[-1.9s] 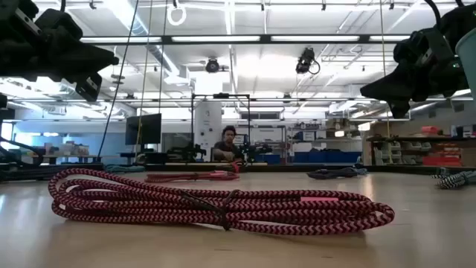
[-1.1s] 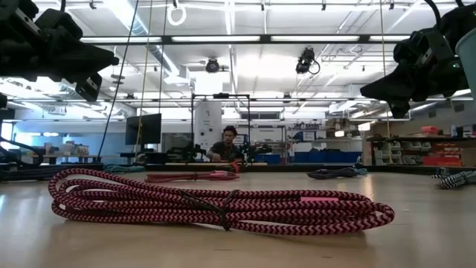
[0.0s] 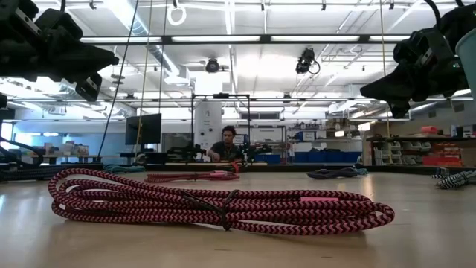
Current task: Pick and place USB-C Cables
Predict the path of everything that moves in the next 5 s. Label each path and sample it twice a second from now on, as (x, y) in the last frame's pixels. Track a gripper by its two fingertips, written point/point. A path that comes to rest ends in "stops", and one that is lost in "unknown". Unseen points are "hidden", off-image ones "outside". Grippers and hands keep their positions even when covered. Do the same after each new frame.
black-and-white braided cable: (458, 179) (458, 179) (458, 179) (458, 179) (458, 179) (458, 180) (456, 180) (455, 181) (430, 121) (402, 51) hidden
robot's left gripper: (115, 59)/(114, 57) (116, 60)/(114, 57) (119, 62)/(118, 59) (122, 64)/(121, 62) (123, 64)/(122, 63) stops
robot's right gripper: (360, 93)/(359, 94) (360, 93)/(359, 94) (357, 82)/(356, 83) (369, 52)/(369, 53) (364, 42)/(365, 42) (426, 85)/(424, 89) (458, 146)/(435, 148) (465, 198)/(435, 193) (435, 175)/(433, 175) (398, 46)/(398, 47) outside

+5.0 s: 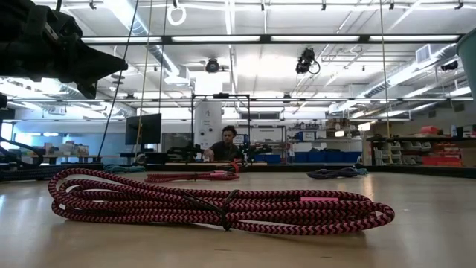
red coiled cable: (192, 176) (192, 176) (192, 176) (192, 176) (192, 176) (192, 176) (192, 176) (205, 176) (321, 130) (463, 13) hidden
robot's left gripper: (126, 66)/(125, 64) (126, 66)/(125, 64) (126, 64)/(125, 62) (126, 60)/(125, 57) (125, 41)/(124, 37) (125, 42)/(124, 38) (126, 51)/(125, 48) (126, 51)/(126, 48) (128, 53)/(127, 50) (128, 54)/(127, 51) (127, 46)/(126, 42)
robot's right gripper: outside outside outside outside outside/(258, 12) (172, 65)/(172, 81) (174, 169)/(175, 169) (193, 184)/(193, 185) (289, 139)/(290, 140) outside outside

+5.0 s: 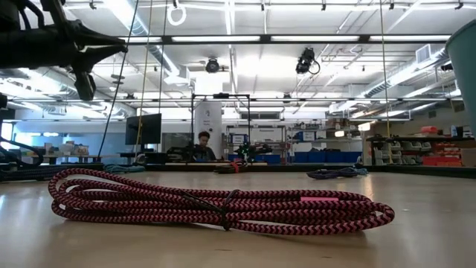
dark blue coiled cable: (46, 173) (46, 173) (46, 173) (46, 173) (46, 173) (46, 173) (70, 146) (202, 10) hidden hidden hidden
robot's left gripper: (127, 46)/(126, 42) (125, 37)/(124, 33) (131, 42)/(130, 40) (138, 38)/(138, 38) (45, 136)/(50, 136) (50, 181)/(69, 181) (96, 167)/(97, 166) (224, 4)/(224, 2) outside outside outside
robot's right gripper: outside outside outside outside outside outside outside (321, 9)/(320, 28) outside outside outside

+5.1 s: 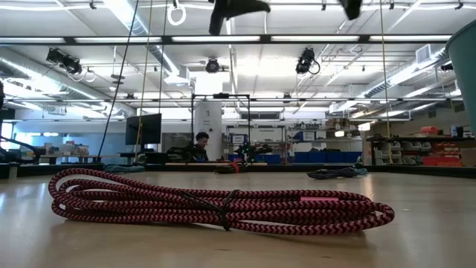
robot's left gripper: (270, 7)/outside (253, 42)/(261, 26) (247, 45)/(255, 32) (249, 35)/(257, 20) (195, 8)/outside outside (155, 2)/outside (156, 4)/outside (153, 7)/outside (155, 8)/outside (147, 16)/(146, 5)
robot's right gripper: outside outside outside outside outside outside outside (287, 20)/(292, 44) (316, 157)/(307, 156) (330, 181)/(326, 180) (291, 71)/(292, 73)

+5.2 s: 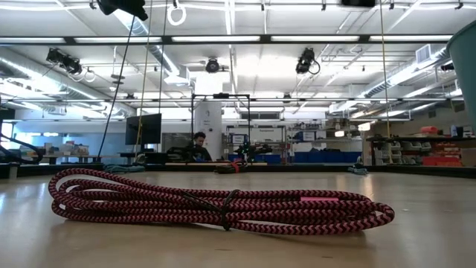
robot's left gripper: (146, 17)/(145, 6) (144, 15)/(143, 3) outside (162, 16)/outside outside outside outside outside (124, 51)/(125, 50) outside outside
robot's right gripper: outside outside outside outside outside outside outside outside outside outside/(351, 33) outside/(289, 17)

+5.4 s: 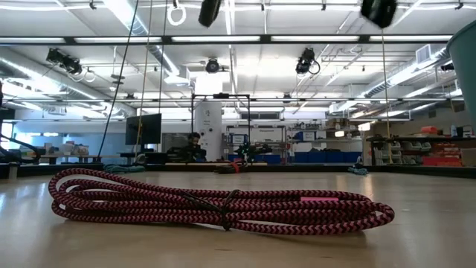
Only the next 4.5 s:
robot's left gripper: outside (243, 43)/(252, 30) (244, 42)/(252, 29) (198, 12)/outside (105, 88)/(117, 87) (118, 110)/(129, 111) (122, 143)/(134, 144) (119, 164)/(133, 164) (123, 166)/(129, 166) (120, 173)/(128, 173)
robot's right gripper: outside outside outside outside outside outside outside (328, 7)/(333, 15) (315, 28)/(320, 35) (309, 31)/(313, 39)

